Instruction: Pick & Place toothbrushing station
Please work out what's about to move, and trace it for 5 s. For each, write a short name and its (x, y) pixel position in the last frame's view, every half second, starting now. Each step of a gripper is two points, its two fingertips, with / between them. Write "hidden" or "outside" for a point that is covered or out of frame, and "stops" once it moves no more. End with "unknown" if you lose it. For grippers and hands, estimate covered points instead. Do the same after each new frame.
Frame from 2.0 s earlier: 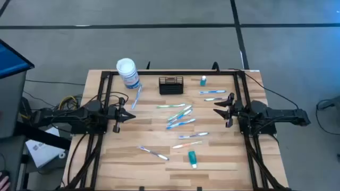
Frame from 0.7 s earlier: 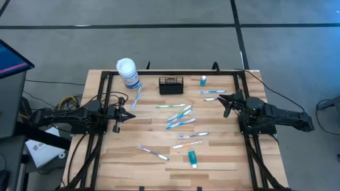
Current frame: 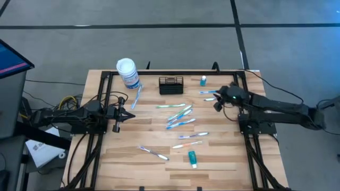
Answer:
blue and white toothbrush: (212, 92) (212, 92) (212, 92) (212, 92) hidden hidden (213, 92) (212, 92) (208, 91) (200, 89) (192, 88)
robot's left gripper: (136, 117)/(136, 117) (136, 117)/(136, 117) (136, 117)/(136, 117) (136, 117)/(136, 117) (136, 117)/(136, 117) (136, 117)/(136, 117) (136, 117)/(136, 117) (136, 117)/(136, 117) (136, 117)/(136, 117) (134, 113)/(134, 114) (136, 105)/(136, 105)
robot's right gripper: (213, 94)/(215, 91) (207, 95)/(209, 92) (205, 95)/(206, 92) (206, 96)/(208, 91) (205, 93)/(207, 88) (207, 93)/(208, 89) (207, 92)/(207, 91) (208, 93)/(208, 93) (201, 90)/(201, 90) (191, 87)/(191, 87) (184, 84)/(184, 84)

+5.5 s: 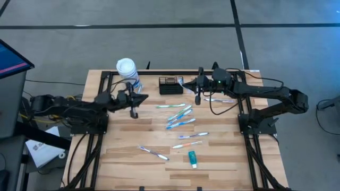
blue and white toothbrush: (184, 86) (184, 86) (184, 86) (184, 86) (183, 86) (183, 85) (182, 85) (182, 85) (182, 85) (181, 85) (176, 82)
robot's left gripper: (149, 95)/(149, 95) (166, 86)/(166, 86) (175, 84)/(176, 84) (175, 82)/(176, 85) (175, 82)/(176, 86) (176, 82)/(177, 86) (181, 82)/(182, 85) (181, 83)/(182, 85) (181, 85)/(181, 85) (181, 85)/(181, 85) (175, 80)/(175, 80)

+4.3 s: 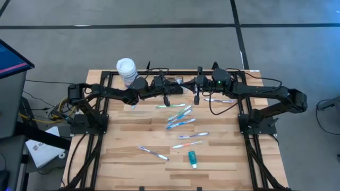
blue and white toothbrush: (182, 85) (178, 83) (172, 78) (165, 72) (162, 70) (161, 72) (161, 73) (161, 76) stops
robot's left gripper: (181, 85)/(181, 85) (178, 82)/(178, 82) (169, 76)/(170, 76) (164, 69)/(164, 70) (161, 68)/(161, 69) (161, 69)/(161, 69) (159, 72)/(159, 73) (161, 74)/(161, 74) stops

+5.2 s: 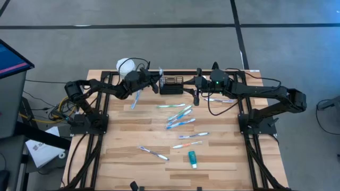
robot's left gripper: (161, 75)/(162, 76) (161, 75)/(162, 76) (160, 74)/(162, 76) (158, 73)/(160, 75) (161, 80)/(163, 82) (163, 83)/(164, 86) stops
robot's right gripper: (180, 88)/(181, 84) (180, 88)/(181, 84) (180, 88)/(181, 84) (182, 90)/(182, 86) (190, 94)/(191, 90) (204, 96)/(205, 93) (214, 97)/(216, 94) (219, 99)/(221, 96) (222, 100)/(224, 97) stops

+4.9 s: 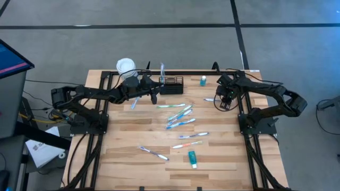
purple and white toothbrush: (219, 100) (219, 101) (218, 100) (214, 98) (205, 97) (196, 96) (189, 96) (183, 98) (178, 101) stops
robot's left gripper: (164, 84)/(165, 87) (164, 84)/(165, 87) (164, 84)/(165, 87) (164, 84)/(165, 87) (164, 85)/(165, 88) (168, 93)/(169, 97) (169, 101)/(170, 104) (169, 109)/(169, 111) (174, 107)/(174, 108) (177, 104)/(176, 104) (179, 103)/(178, 104)
robot's right gripper: (224, 101)/(225, 98) (224, 104)/(226, 100) (224, 104)/(225, 102) (222, 102)/(222, 102) (216, 100)/(216, 100) (205, 100)/(205, 100) (192, 105)/(192, 105) (183, 109)/(183, 109) (182, 110)/(182, 110) (182, 112)/(182, 112) (181, 113)/(181, 113)

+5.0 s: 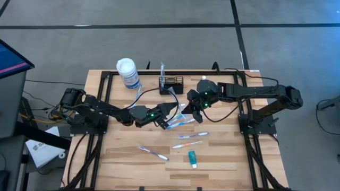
purple and white toothbrush: (178, 103) (177, 104) (176, 104) (175, 104) (174, 103) (171, 99) (171, 92) (169, 88) (167, 85) (164, 83) (163, 82)
robot's left gripper: (179, 103)/(178, 104) (179, 105)/(178, 105) (178, 105)/(178, 105) (177, 103)/(177, 103) (174, 101)/(174, 101) (171, 95)/(171, 95) (171, 90)/(171, 90) (169, 87)/(169, 87) (168, 83)/(168, 84) (164, 81)/(164, 81) (163, 80)/(163, 80)
robot's right gripper: (181, 113)/(181, 113) (181, 114)/(181, 114) (181, 114)/(181, 114) (180, 113)/(180, 113) (182, 111)/(182, 109) (186, 109)/(186, 105) (186, 110)/(186, 107) stops

